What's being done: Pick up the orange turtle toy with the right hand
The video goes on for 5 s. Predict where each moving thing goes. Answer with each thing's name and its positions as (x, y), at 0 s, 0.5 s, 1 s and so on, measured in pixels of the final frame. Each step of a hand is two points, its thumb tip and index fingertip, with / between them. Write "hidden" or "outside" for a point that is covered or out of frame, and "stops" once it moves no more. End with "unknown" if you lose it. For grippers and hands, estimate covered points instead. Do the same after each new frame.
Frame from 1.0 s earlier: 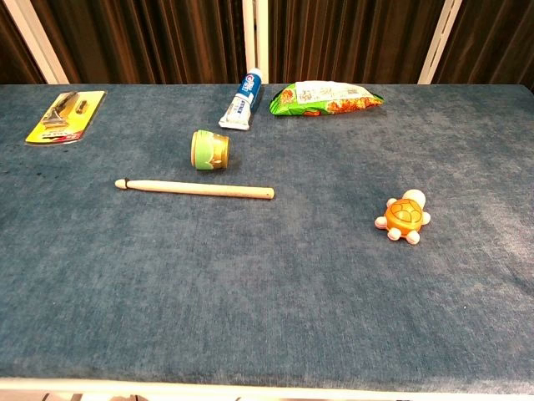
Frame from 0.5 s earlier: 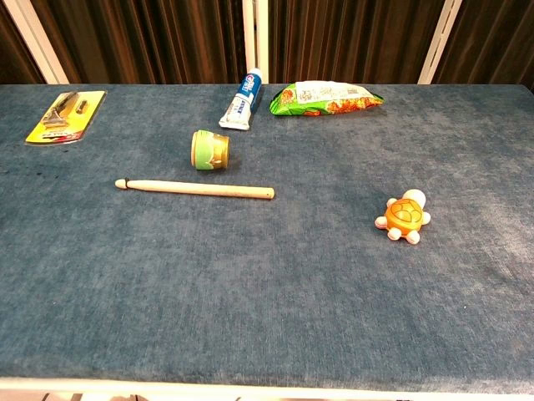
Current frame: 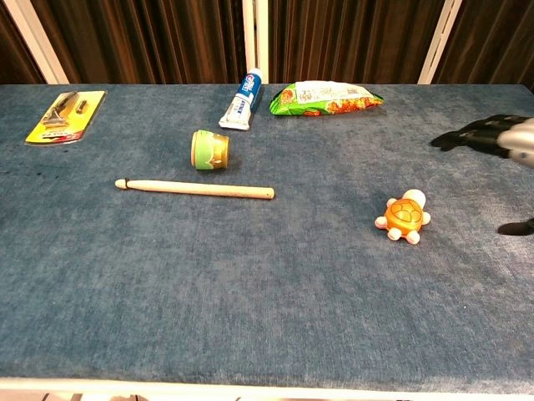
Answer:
orange turtle toy: (404, 216) (404, 216) (404, 218) (410, 211) (431, 196) (439, 196) (437, 193) (442, 189) (443, 190) (438, 192) (425, 182)
right robot hand: (500, 230)/(431, 144) (423, 228)/(382, 192) (414, 230)/(388, 205) (413, 223)/(396, 202) (433, 208)/(413, 178) (453, 211)/(406, 153) (441, 203)/(423, 180) (442, 198)/(431, 176) (451, 203)/(424, 163) (449, 206)/(420, 161) (440, 189)/(446, 174)

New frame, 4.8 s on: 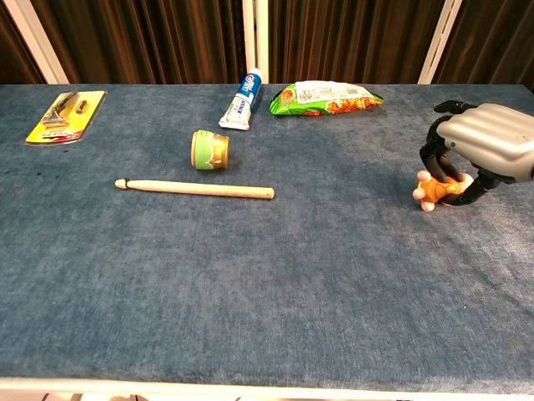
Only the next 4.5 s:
orange turtle toy: (441, 189) (402, 173) (402, 173) (402, 173) (401, 171) (419, 176) (436, 190) (436, 193) (436, 192) (453, 190)
right robot hand: (442, 200)/(443, 180) (437, 173)/(451, 166) (480, 181)/(426, 91) (428, 194)/(387, 148) (409, 182)/(390, 157) (424, 186)/(408, 165) (458, 209)/(414, 157) (450, 201)/(431, 175) (444, 197)/(434, 179) outside

